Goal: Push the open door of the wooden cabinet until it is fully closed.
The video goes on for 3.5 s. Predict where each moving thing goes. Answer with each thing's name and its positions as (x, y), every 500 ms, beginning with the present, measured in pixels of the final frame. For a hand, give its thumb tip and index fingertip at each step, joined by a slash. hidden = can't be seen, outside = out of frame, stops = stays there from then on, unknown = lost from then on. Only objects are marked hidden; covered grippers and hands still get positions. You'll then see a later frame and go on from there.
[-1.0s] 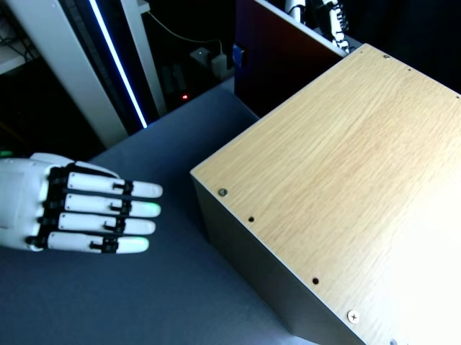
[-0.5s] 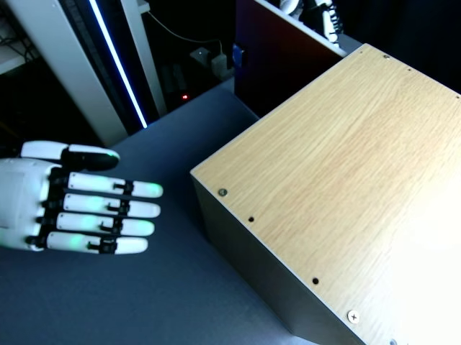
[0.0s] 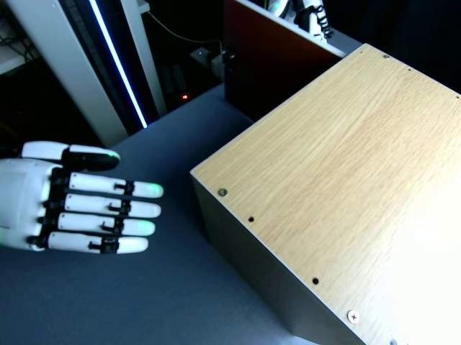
reddish-brown cabinet door: (277, 80) (268, 99) (258, 117) (252, 128) hidden hidden hidden hidden
left robot hand: (119, 158)/(163, 190) (119, 158)/(163, 191) (119, 159)/(163, 192) (119, 158)/(164, 192) (120, 158)/(164, 191) (120, 157)/(164, 190) (117, 160)/(162, 190) (113, 154)/(153, 164)
right robot hand: (271, 19)/(311, 63) (259, 34)/(293, 77) (246, 49)/(276, 91) (238, 59)/(264, 102) (236, 62)/(260, 110) (234, 65)/(257, 118) (243, 50)/(271, 101) (324, 22)/(356, 49)

